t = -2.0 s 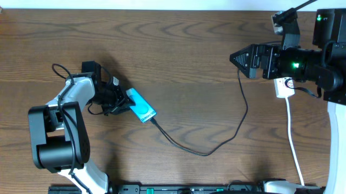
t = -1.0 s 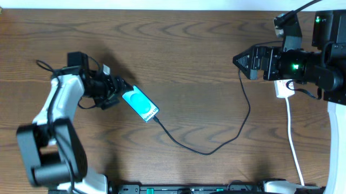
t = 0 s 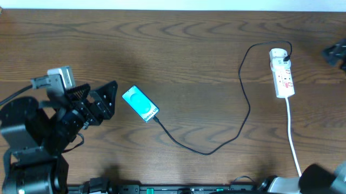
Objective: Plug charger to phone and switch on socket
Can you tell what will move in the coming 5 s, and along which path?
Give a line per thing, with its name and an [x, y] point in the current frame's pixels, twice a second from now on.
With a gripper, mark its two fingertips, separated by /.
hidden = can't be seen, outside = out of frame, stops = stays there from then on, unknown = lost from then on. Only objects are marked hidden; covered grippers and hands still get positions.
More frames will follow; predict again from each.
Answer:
robot's left gripper: [90, 85]/[115, 83] [89, 90]/[115, 88] [88, 93]/[114, 91] stops
robot's right gripper: [326, 50]/outside [306, 50]/[307, 67] [283, 60]/[293, 72] [288, 59]/[302, 69] [281, 56]/[295, 66] [279, 57]/[295, 67] [278, 57]/[294, 67] [278, 57]/[294, 67] [277, 56]/[293, 67] [274, 56]/[291, 66] [272, 60]/[288, 70]

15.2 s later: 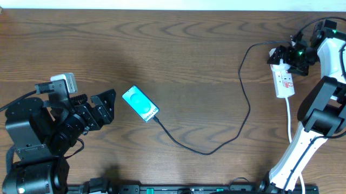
robot's right gripper: [268, 62]/[287, 70] [268, 61]/[287, 69] [267, 62]/[287, 71] [267, 63]/[286, 71] [267, 62]/[286, 71] [267, 62]/[286, 71] [266, 63]/[286, 71] [269, 60]/[289, 70] [305, 53]/[335, 65] [314, 55]/outside [314, 56]/outside

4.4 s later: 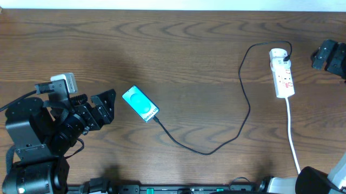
robot's left gripper: [88, 95]/[114, 91] [88, 95]/[114, 91] [88, 95]/[114, 91] [86, 126]/[113, 120] [80, 119]/[107, 117] [83, 107]/[109, 105] [90, 111]/[113, 109] stops
robot's right gripper: [314, 56]/outside [314, 55]/outside [313, 56]/outside [314, 56]/outside [314, 56]/outside [314, 56]/outside [314, 56]/outside [314, 56]/outside [314, 56]/outside [310, 29]/[345, 38] [259, 45]/[295, 39]

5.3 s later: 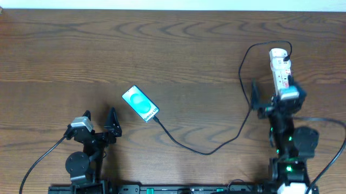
robot's left gripper: [90, 111]/[113, 109] [90, 111]/[113, 109] [90, 111]/[113, 109] [90, 111]/[113, 109] [90, 111]/[113, 109] [78, 115]/[103, 110] [86, 112]/[112, 112] [88, 112]/[113, 113] [97, 108]/[123, 113] stops
robot's right gripper: [252, 81]/[286, 75] [253, 105]/[283, 106] [251, 111]/[280, 112] stops

